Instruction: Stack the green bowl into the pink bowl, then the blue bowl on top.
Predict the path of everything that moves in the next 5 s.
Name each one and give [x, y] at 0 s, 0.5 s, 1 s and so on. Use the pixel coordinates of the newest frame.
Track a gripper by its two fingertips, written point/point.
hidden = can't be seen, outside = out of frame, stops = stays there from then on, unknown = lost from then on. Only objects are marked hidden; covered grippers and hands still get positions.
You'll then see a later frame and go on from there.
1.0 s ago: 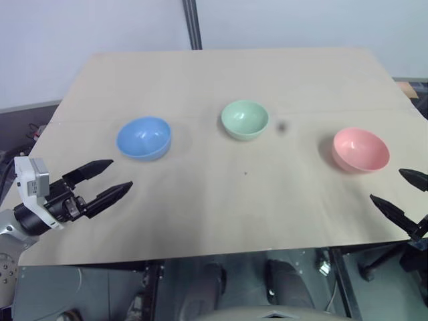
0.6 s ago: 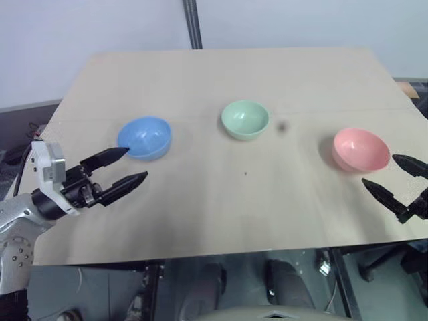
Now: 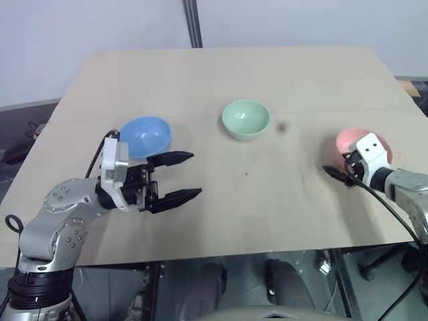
pink bowl: [363, 150] [290, 160] [241, 159] [232, 160] [230, 162] [230, 162] [230, 162] [231, 162] [238, 162] stops
green bowl: [245, 120] [241, 120] [239, 120] [238, 119] [235, 118] [242, 112] [233, 112] [225, 159] [238, 158] stops
blue bowl: [144, 138] [139, 139] [138, 140] [136, 140] [129, 143] [129, 143] [130, 143] [134, 141] [139, 139] [138, 140] [128, 139]
left gripper: [194, 154]/[202, 190] [184, 159]/[193, 190] [179, 159]/[189, 188] [178, 159]/[189, 188] [171, 160]/[185, 188] [161, 156]/[180, 180] [161, 153]/[180, 176] [153, 147]/[175, 168] [130, 140]/[159, 157] [135, 142]/[154, 166] [142, 150]/[152, 156]
right gripper: [344, 151]/[322, 167] [280, 172]/[267, 182] [236, 169]/[231, 182] [240, 135]/[234, 164] [248, 123]/[250, 144] [245, 133]/[244, 139] [238, 132]/[238, 145] [234, 145]/[238, 181] [279, 127]/[265, 160] [302, 124]/[284, 156] [306, 121]/[286, 156]

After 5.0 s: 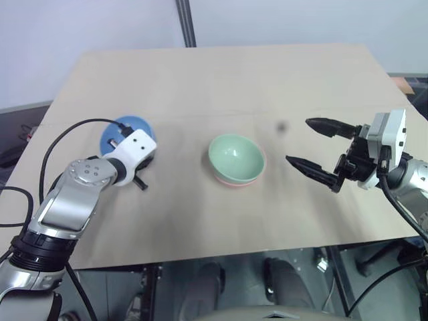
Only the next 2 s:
blue bowl: [128, 139] [158, 124] [223, 132] [240, 156] [236, 154]
left gripper: [142, 150]/[152, 156] [171, 140]/[179, 145] [225, 144]/[230, 160] [222, 140]/[225, 168] [186, 118]/[201, 146]
right gripper: [306, 121]/[286, 156] [304, 124]/[284, 160] [314, 130]/[291, 164] [320, 138]/[295, 168] [317, 144]/[294, 171]

